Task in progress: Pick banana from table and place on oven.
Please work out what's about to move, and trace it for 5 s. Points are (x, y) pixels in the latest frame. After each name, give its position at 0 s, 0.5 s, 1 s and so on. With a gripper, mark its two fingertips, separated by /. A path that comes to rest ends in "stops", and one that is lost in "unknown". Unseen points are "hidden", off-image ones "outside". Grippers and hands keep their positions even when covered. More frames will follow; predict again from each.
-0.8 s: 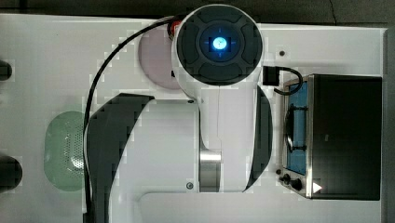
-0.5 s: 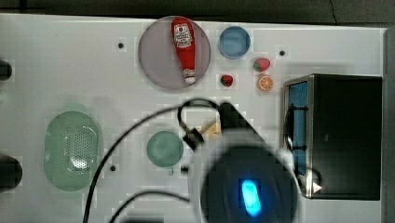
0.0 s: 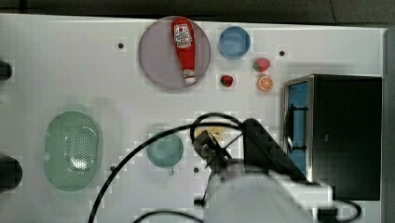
peeled yellow banana: (210, 132) (210, 132) (210, 132) (210, 132) (209, 131) (211, 129) (218, 127) (238, 113) hidden hidden hidden
gripper: (243, 183)/(211, 145) (226, 138)/(205, 112) (220, 139)/(202, 118) (220, 142)/(204, 123) (213, 139)/(202, 128) (212, 132)/(204, 124) (220, 135)/(212, 125) (249, 133)/(238, 117) (320, 139)/(310, 125) (354, 153)/(342, 143) (372, 148)/(346, 129)

